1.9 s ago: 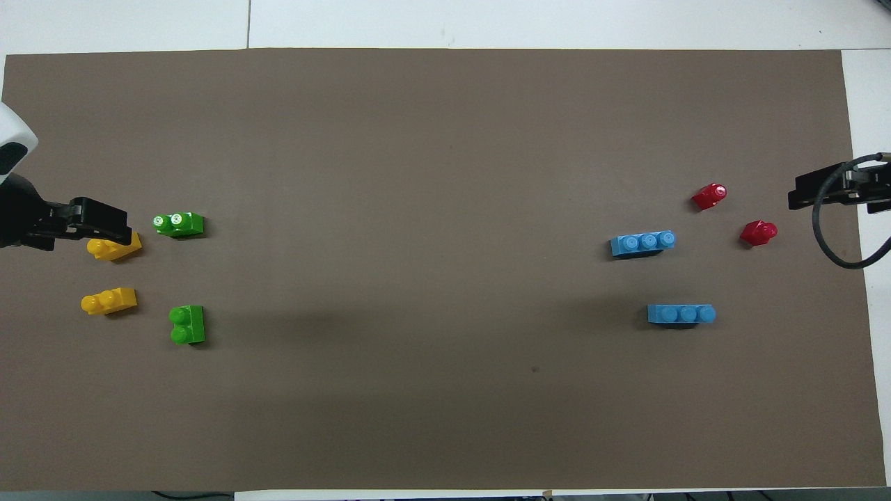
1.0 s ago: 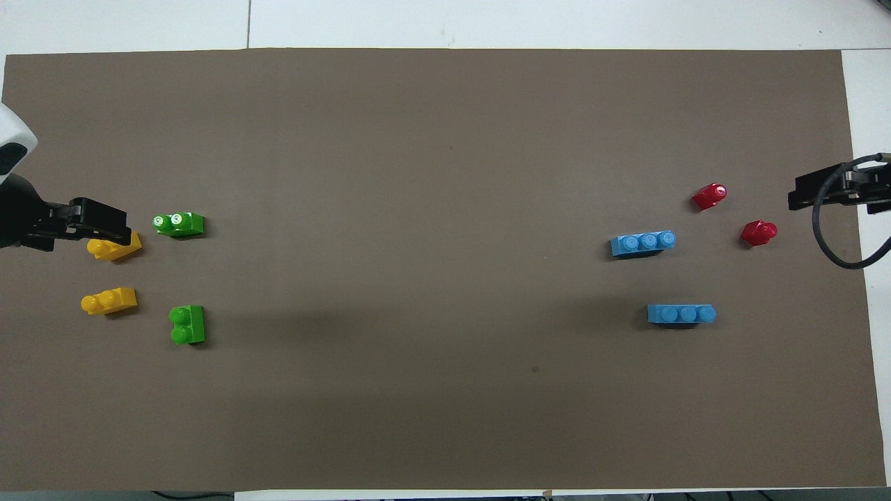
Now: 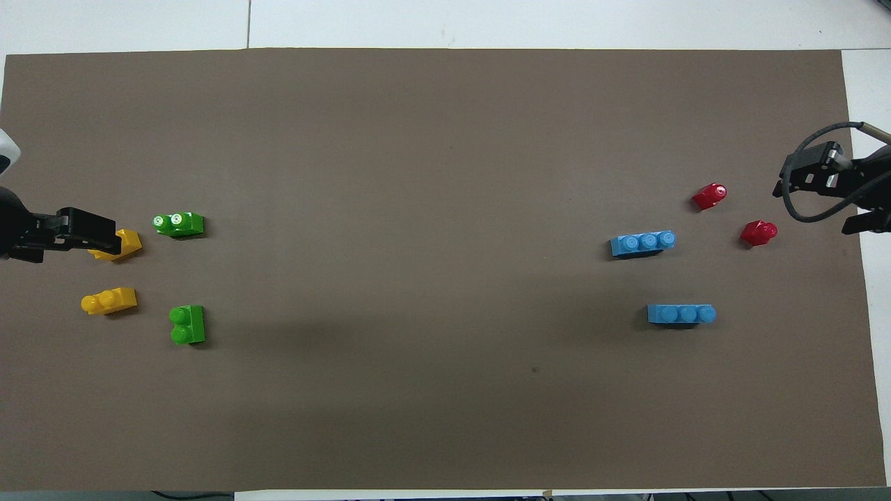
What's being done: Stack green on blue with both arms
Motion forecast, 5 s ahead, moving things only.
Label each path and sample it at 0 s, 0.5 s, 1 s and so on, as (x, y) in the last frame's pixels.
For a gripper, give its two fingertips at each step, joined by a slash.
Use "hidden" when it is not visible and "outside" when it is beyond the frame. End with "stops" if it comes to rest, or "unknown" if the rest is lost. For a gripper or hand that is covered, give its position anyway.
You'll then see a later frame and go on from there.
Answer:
green brick: (188, 324) (188, 324) (188, 324) (188, 324) (188, 324) (188, 324) (188, 324) (188, 324) (188, 324) (191, 322) (167, 289)
long blue brick: (643, 244) (643, 244) (643, 244) (643, 244) (643, 244) (643, 244) (643, 244) (643, 244) (643, 244) (641, 237) (621, 216)
robot's left gripper: (110, 244)/(36, 252) (104, 247)/(33, 258) (132, 270)/(68, 282) (158, 297)/(101, 309) (172, 311)/(118, 322) (188, 311)/(136, 323) (206, 309)/(156, 320) (208, 310)/(158, 320) (206, 311)/(162, 320) (195, 313)/(177, 317) (171, 277)/(151, 283)
robot's right gripper: (848, 223)/(782, 189) (779, 232)/(743, 177) (723, 228)/(706, 178) (697, 244)/(679, 194) (686, 256)/(670, 207) (677, 258)/(664, 210) (671, 259)/(661, 212) (664, 259)/(656, 212) (654, 252)/(648, 220) (651, 244)/(648, 227) (627, 221)/(624, 203)

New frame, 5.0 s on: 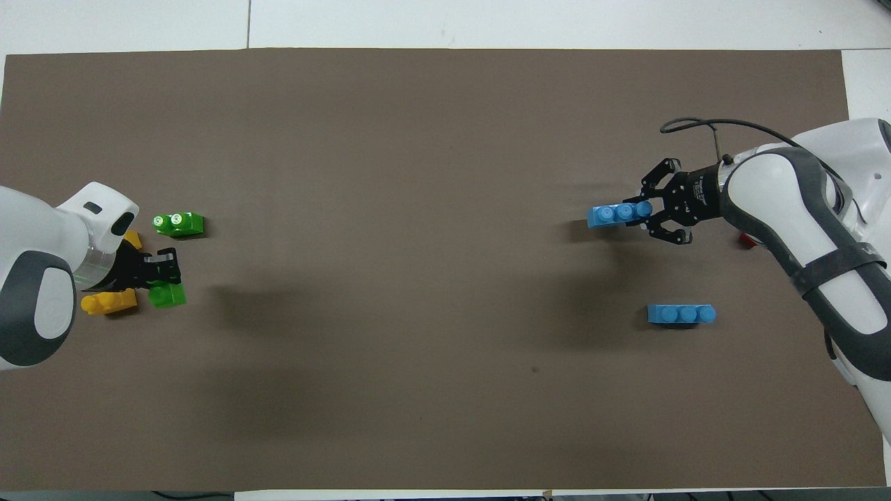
green brick: (166, 287) (186, 280) (233, 286) (274, 270) (309, 248) (322, 237) (346, 236) (376, 246) (395, 249) stops
long blue brick: (620, 214) (542, 206) (458, 223) (432, 236) (411, 249) stops
robot's left gripper: (171, 275)/(151, 281) (192, 262)/(173, 270) (239, 270)/(222, 283) (268, 261)/(257, 278) (296, 235)/(294, 255) (307, 228)/(309, 248) (335, 227)/(338, 246) (376, 243)/(378, 263) (382, 240)/(383, 258) stops
robot's right gripper: (622, 219)/(619, 200) (524, 218)/(522, 198) (463, 234)/(462, 215) (443, 245)/(443, 227) (421, 257)/(421, 239) stops

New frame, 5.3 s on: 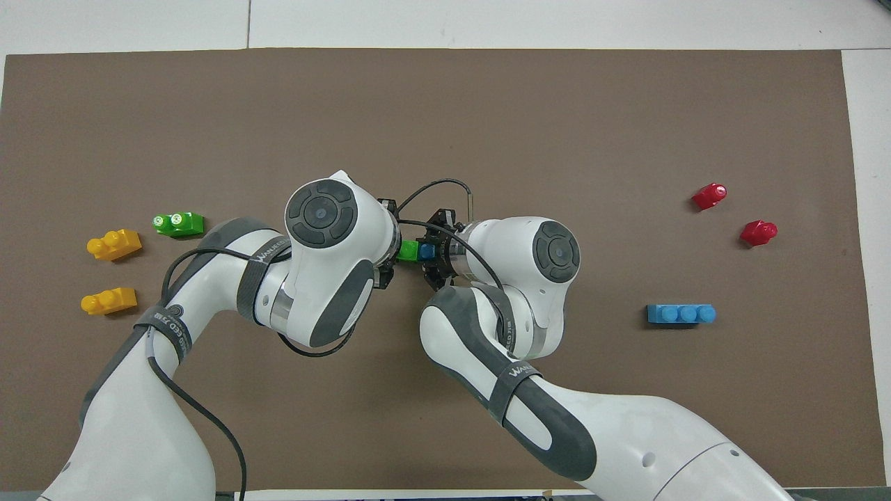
robot's left gripper: (389, 238)/(387, 256) (388, 238)/(384, 273) (360, 208)/(351, 260) (273, 195)/(243, 246) (163, 216)/(109, 251) (129, 238)/(60, 260) (120, 233)/(49, 251) (127, 236)/(56, 252) (125, 237)/(53, 253) (113, 240)/(40, 257) (119, 241)/(45, 253)
robot's right gripper: (420, 259)/(420, 241) (421, 264)/(421, 239) (425, 271)/(429, 223) (445, 246)/(451, 196) (505, 225)/(507, 170) (602, 214)/(581, 159) (711, 201)/(662, 163) (800, 205)/(731, 194) (821, 208)/(747, 202) (830, 209)/(755, 203) (835, 209)/(760, 204)

